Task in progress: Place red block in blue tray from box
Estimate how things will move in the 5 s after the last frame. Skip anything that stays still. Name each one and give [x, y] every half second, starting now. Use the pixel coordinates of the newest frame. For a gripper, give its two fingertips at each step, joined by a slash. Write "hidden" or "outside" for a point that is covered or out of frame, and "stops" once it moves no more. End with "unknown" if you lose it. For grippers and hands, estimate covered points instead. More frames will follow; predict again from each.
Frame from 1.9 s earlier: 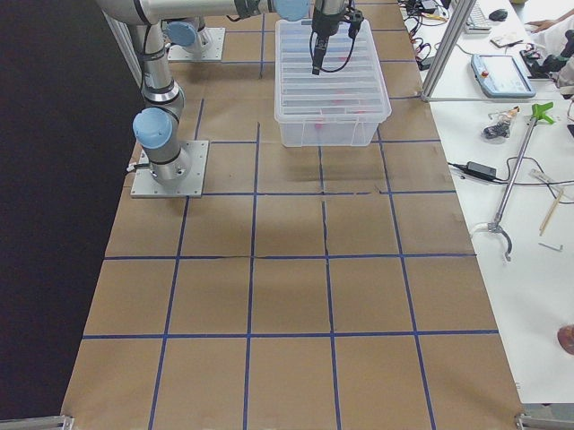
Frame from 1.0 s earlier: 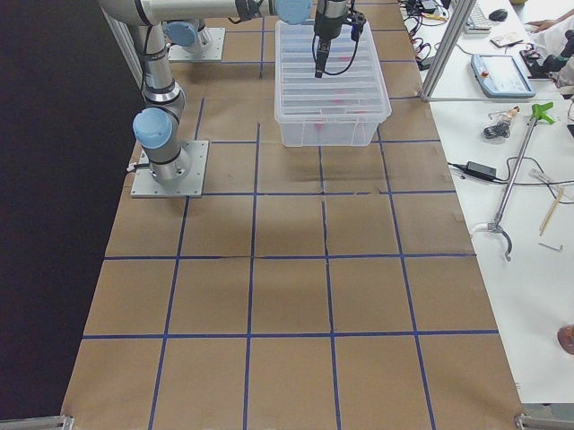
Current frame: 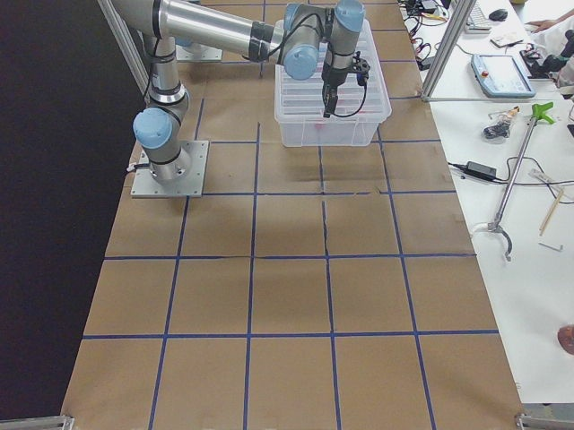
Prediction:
clear plastic box lid: [330, 68] [330, 68] [331, 73] [331, 80] [332, 89] [331, 100] [333, 109] stops
robot's left gripper: outside outside outside outside outside outside outside outside/[292, 1] [320, 18]/[300, 16] [325, 42]/[305, 42] [323, 61]/[304, 61]
robot's right gripper: [325, 98]/[326, 117] [326, 110]/[326, 129] [322, 116]/[323, 135] [321, 127]/[324, 147] [320, 143]/[323, 163] [317, 157]/[319, 178] [314, 166]/[316, 187] [319, 146]/[319, 166] [319, 104]/[315, 123] [319, 85]/[312, 104] [319, 83]/[311, 102]

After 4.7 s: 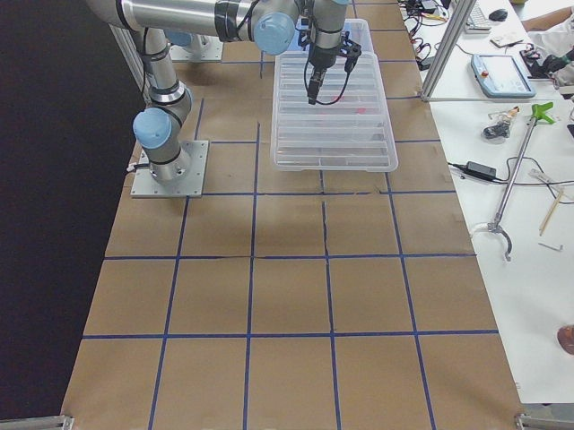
clear plastic box lid: [333, 109] [333, 109] [333, 109] [333, 109] [333, 109] [333, 109] [333, 109] [333, 109] [333, 109] [333, 107] [333, 97]
robot's left gripper: [324, 52]/[305, 52] [322, 66]/[304, 66] [319, 68]/[308, 69] [325, 51]/[317, 52] [329, 14]/[321, 15] outside [321, 14]/[314, 14] [317, 32]/[310, 32] [320, 34]/[310, 34] [324, 17]/[306, 17] outside
robot's right gripper: [319, 84]/[312, 103] [317, 79]/[311, 98] [315, 70]/[309, 89] [312, 63]/[306, 81] [312, 63]/[307, 81] [314, 65]/[309, 82] [319, 84]/[315, 103] [320, 145]/[319, 168] [318, 186]/[318, 211] [313, 183]/[312, 207] [318, 166]/[317, 189]

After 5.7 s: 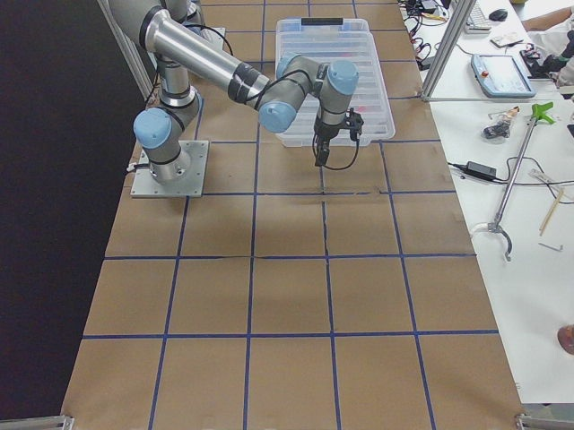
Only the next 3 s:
clear plastic box lid: [333, 82] [332, 77] [331, 72] stops
robot's right gripper: [318, 143]/[318, 165] [319, 129]/[319, 149] [320, 120]/[320, 141] [327, 104]/[327, 125] [326, 65]/[323, 84] [317, 55]/[314, 73] [315, 55]/[312, 73]

